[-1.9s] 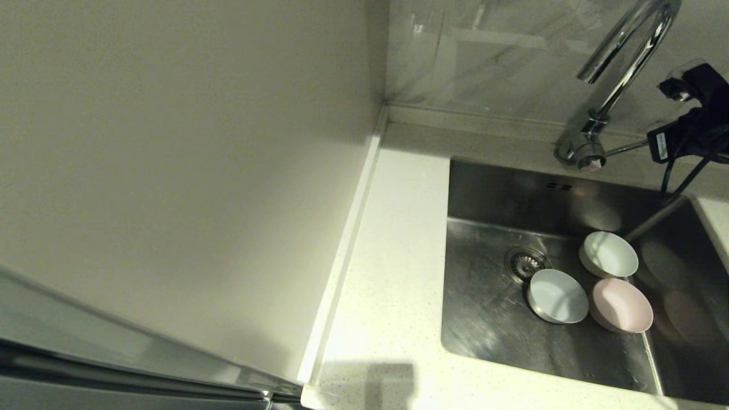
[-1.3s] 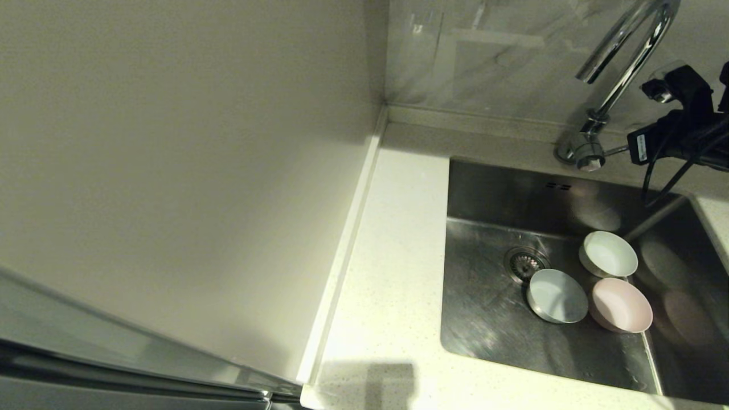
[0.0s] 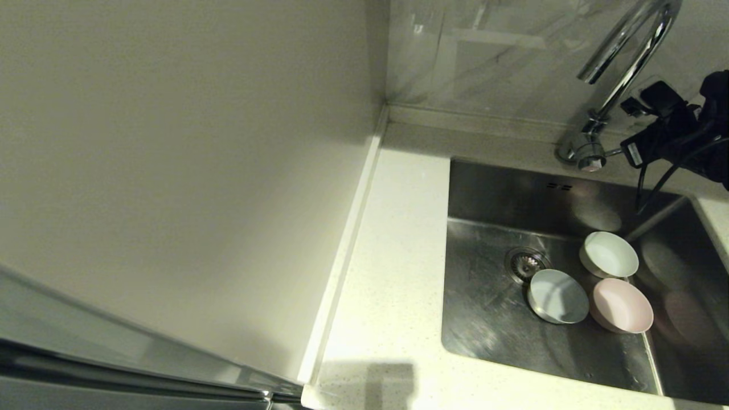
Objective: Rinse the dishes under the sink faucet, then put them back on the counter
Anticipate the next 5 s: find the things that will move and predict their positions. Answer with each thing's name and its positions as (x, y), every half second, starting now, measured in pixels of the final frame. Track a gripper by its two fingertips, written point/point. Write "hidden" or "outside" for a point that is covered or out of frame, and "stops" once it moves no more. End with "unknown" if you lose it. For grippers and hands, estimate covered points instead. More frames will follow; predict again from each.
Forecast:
robot's right gripper: (634, 135)/(635, 134) (641, 148)/(642, 148) (659, 136)/(660, 135) (721, 114)/(723, 113) outside outside outside outside stops

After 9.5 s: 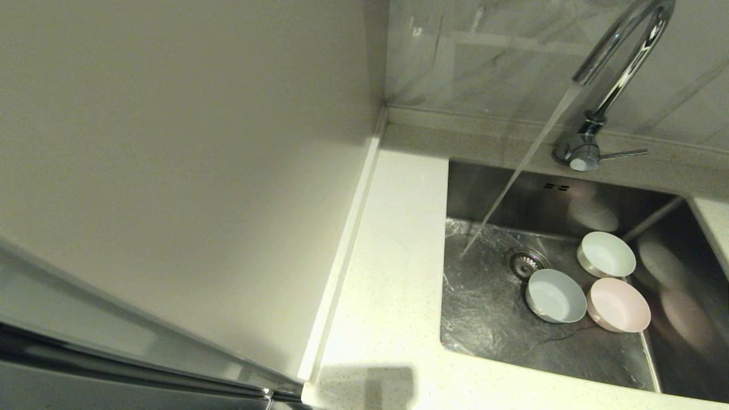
robot's right gripper: outside outside outside outside outside outside outside outside outside outside (673, 193)/(674, 194)

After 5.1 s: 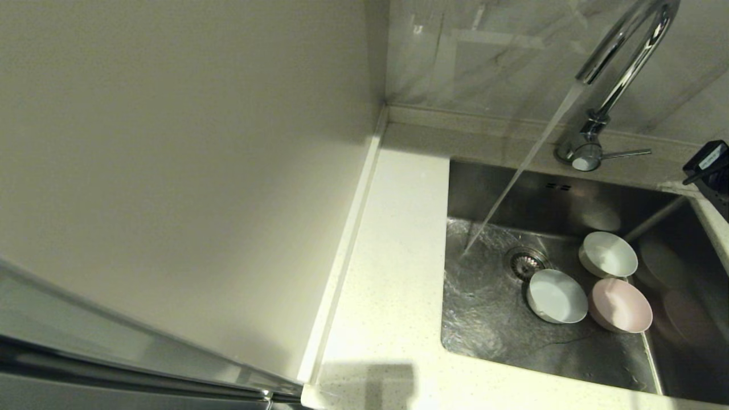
robot's right gripper: (667, 189)/(668, 190) (647, 165)/(647, 166) (637, 158)/(638, 159) (631, 148)/(632, 148) (631, 145)/(631, 146) (648, 158)/(648, 158) (691, 203)/(692, 204) (688, 248)/(707, 249) (640, 258)/(679, 257) (596, 260)/(636, 254) (583, 261)/(624, 255)

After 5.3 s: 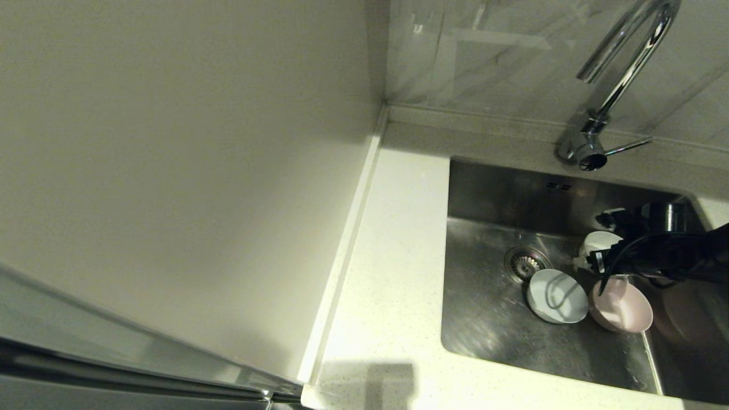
pale green bowl: (608, 255) (609, 255) (616, 261) (632, 260) (634, 260) (624, 269) (626, 240) (645, 222) (711, 244) hidden hidden
robot's right gripper: (577, 265)/(618, 260) (577, 261)/(606, 257) (589, 266)/(590, 266) (602, 265)/(603, 265) (614, 252)/(615, 252) (607, 236)/(608, 237) (617, 165)/(618, 167) (604, 183)/(605, 185) (720, 214)/(721, 214) (728, 197)/outside outside

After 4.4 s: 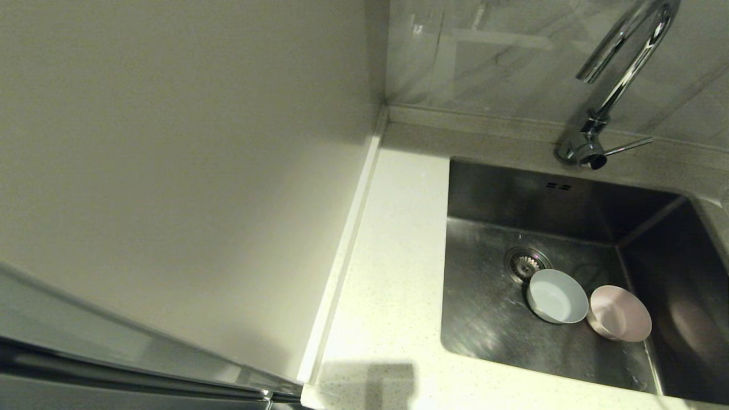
robot's right gripper: outside outside (724, 202)/outside (684, 218)/outside (660, 310)/(728, 310) (598, 305)/(659, 314) (571, 281)/(624, 292) (578, 280)/(629, 300) (573, 286)/(623, 307) (582, 268)/(627, 292) (590, 281)/(635, 305)

